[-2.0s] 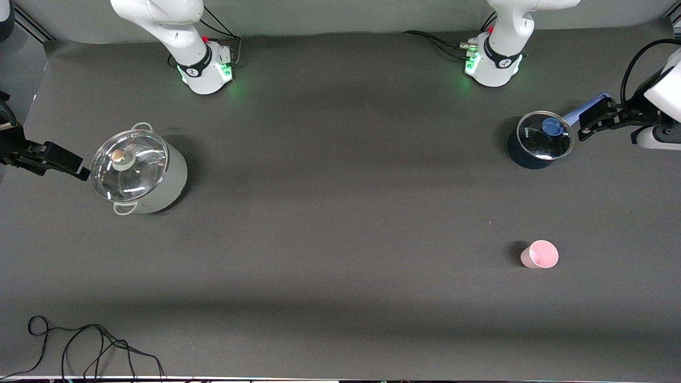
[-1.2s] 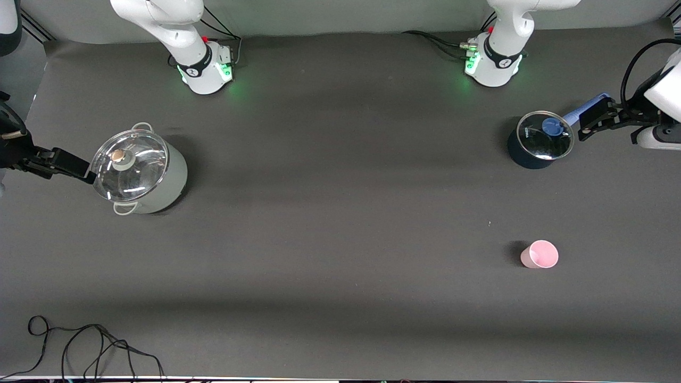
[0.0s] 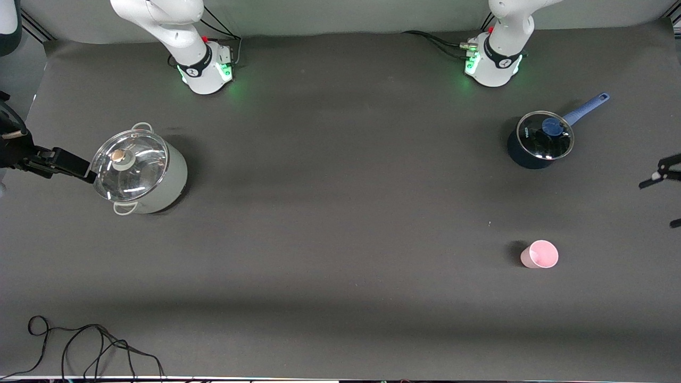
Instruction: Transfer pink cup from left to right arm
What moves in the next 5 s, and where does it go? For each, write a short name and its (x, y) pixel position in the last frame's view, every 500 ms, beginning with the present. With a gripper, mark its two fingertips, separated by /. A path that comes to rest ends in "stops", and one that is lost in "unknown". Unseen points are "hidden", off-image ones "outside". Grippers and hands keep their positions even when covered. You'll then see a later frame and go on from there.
pink cup: (539, 254) (539, 254) (539, 254) (539, 254) (539, 255) (539, 258) (539, 260) (533, 262) (495, 248) (421, 192) (345, 137)
robot's left gripper: (640, 189)/(668, 225) (598, 222)/(616, 255) (569, 232)/(586, 262) (549, 236)/(564, 263) (533, 244)/(549, 272) (526, 246)/(541, 273) (526, 251)/(537, 270) (522, 261)/(535, 282) (476, 245)/(493, 266) (398, 190)/(415, 211) (322, 126)/(339, 149)
robot's right gripper: (54, 174)/(93, 179) (54, 173)/(93, 178) (53, 173)/(92, 178) (53, 173)/(92, 178) (53, 173)/(92, 178) (53, 173)/(92, 178) (53, 173)/(91, 178) (52, 173)/(90, 178) (55, 174)/(93, 180) (80, 163)/(107, 179) (164, 127)/(187, 153)

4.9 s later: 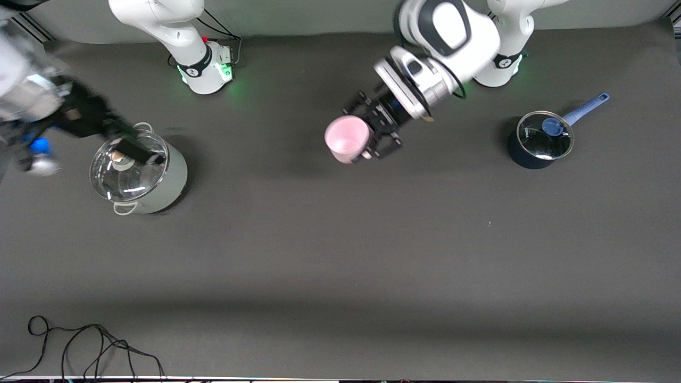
pink cup: (347, 139) (338, 131) (330, 122) (331, 123) (331, 124) (332, 125) (330, 124) (329, 123) (327, 125) (325, 132) (284, 150)
robot's left gripper: (336, 140)/(352, 162) (312, 116)/(331, 141) (314, 120)/(332, 145) (314, 121)/(333, 146) (315, 122)/(334, 147) (315, 123)/(334, 148) (315, 123)/(333, 147) (314, 121)/(332, 146) (316, 121)/(339, 150) (325, 128)/(354, 161) (391, 196)/(425, 221)
robot's right gripper: (138, 136)/(161, 161) (220, 99)/(246, 123) (231, 75)/(253, 102) (265, 63)/(291, 86) (297, 79)/(327, 100) (298, 98)/(328, 120) (310, 109)/(323, 119) (317, 115)/(320, 117) (316, 116)/(319, 118) (315, 122)/(317, 123) (274, 147)/(275, 148)

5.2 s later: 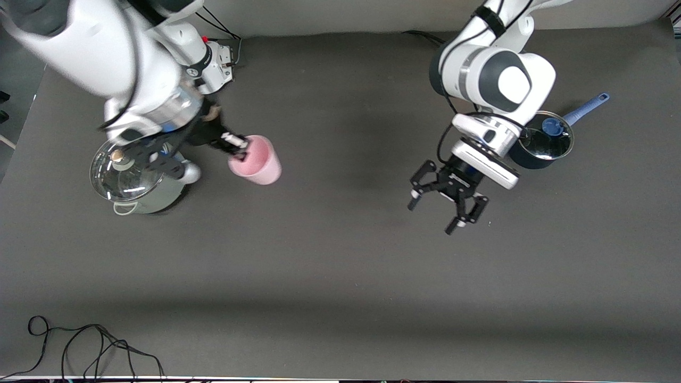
pink cup: (255, 160) (162, 171) (150, 198) (172, 213) (181, 218) (185, 222) stops
robot's left gripper: (410, 210)/(445, 233) (449, 235)/(486, 253) (478, 252)/(510, 263) (481, 259)/(499, 266) (475, 256)/(487, 264) (486, 221)/(513, 229) (528, 190)/(563, 198) (574, 158)/(620, 164) (583, 142)/(632, 145) (573, 143)/(620, 144) (570, 144)/(616, 147)
robot's right gripper: (243, 156)/(244, 156) (141, 172)/(142, 172) (138, 202)/(140, 202) (160, 216)/(162, 216) (172, 220)/(173, 220) (170, 223)/(178, 224) (128, 214)/(158, 213) (47, 179)/(86, 178) (36, 168)/(78, 167) (27, 166)/(69, 166) (16, 155)/(58, 155)

